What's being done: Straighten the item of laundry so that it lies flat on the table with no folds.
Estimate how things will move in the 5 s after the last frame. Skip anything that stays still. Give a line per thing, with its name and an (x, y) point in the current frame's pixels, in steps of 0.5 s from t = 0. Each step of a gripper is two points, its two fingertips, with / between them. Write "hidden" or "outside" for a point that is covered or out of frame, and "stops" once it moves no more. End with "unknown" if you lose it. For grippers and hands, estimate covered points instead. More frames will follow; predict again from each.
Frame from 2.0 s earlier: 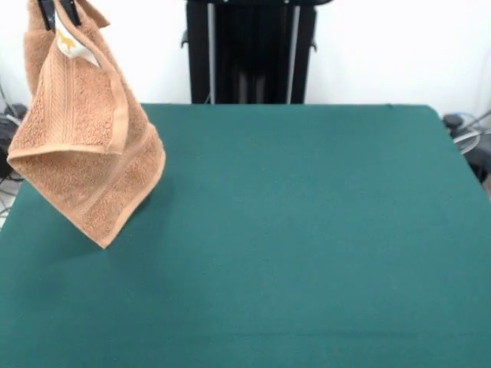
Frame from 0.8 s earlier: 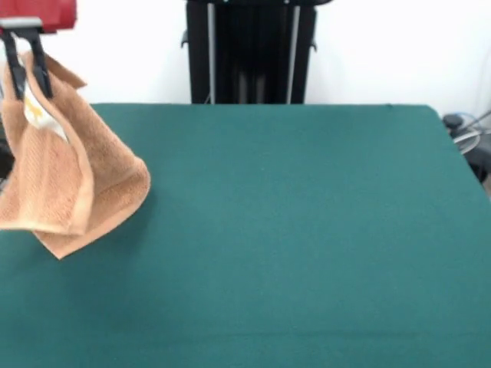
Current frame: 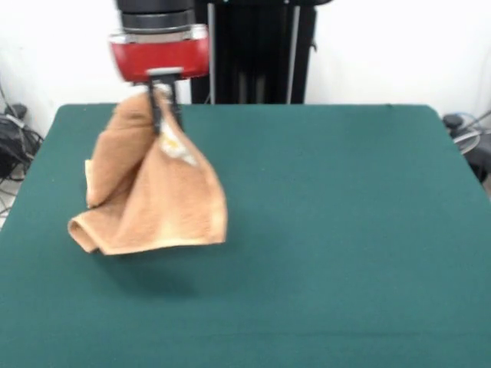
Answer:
orange towel: (151, 184) (224, 175) (229, 175) (194, 176) (192, 176) (190, 175) (188, 174) (193, 174) (205, 173) (201, 173) (196, 173)
red and black gripper: (158, 133)/(180, 130) (253, 122)/(274, 120) (236, 119)/(258, 118) (179, 113)/(199, 116) (175, 113)/(195, 115) (172, 112)/(192, 114) (169, 109)/(189, 112) (180, 110)/(200, 112) (206, 111)/(227, 113) (197, 110)/(218, 112) (190, 110)/(211, 111)

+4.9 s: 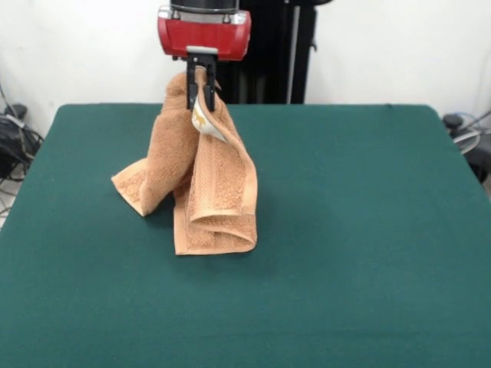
orange towel: (196, 173) (196, 174) (195, 173) (195, 173) (194, 173) (193, 173) (192, 175) (200, 181) (211, 188) (216, 190) (218, 191)
red and black gripper: (190, 110)/(211, 111) (189, 113)/(210, 114) (188, 112)/(208, 114) (187, 111)/(207, 113) (184, 111)/(205, 113) (183, 112)/(204, 113) (181, 113)/(202, 116) (203, 127)/(224, 128) (233, 141)/(253, 141) (247, 147)/(267, 147) (251, 149)/(271, 149)

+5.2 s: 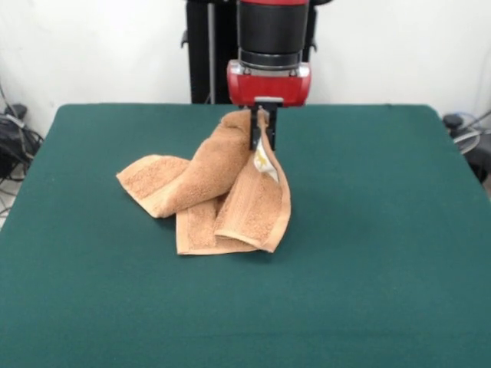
orange towel: (219, 192) (220, 195) (223, 199) (224, 199) (252, 194) (295, 187) (323, 183) (313, 180) (311, 179) (312, 181) (312, 186)
red and black gripper: (253, 149)/(272, 150) (265, 161)/(285, 162) (276, 168)/(295, 169) (279, 169)/(299, 171) (305, 161)/(325, 162) (345, 147)/(364, 149) (362, 141)/(382, 142) (341, 136)/(361, 139) (339, 136)/(359, 139) (336, 136)/(363, 139) (329, 135)/(373, 140)

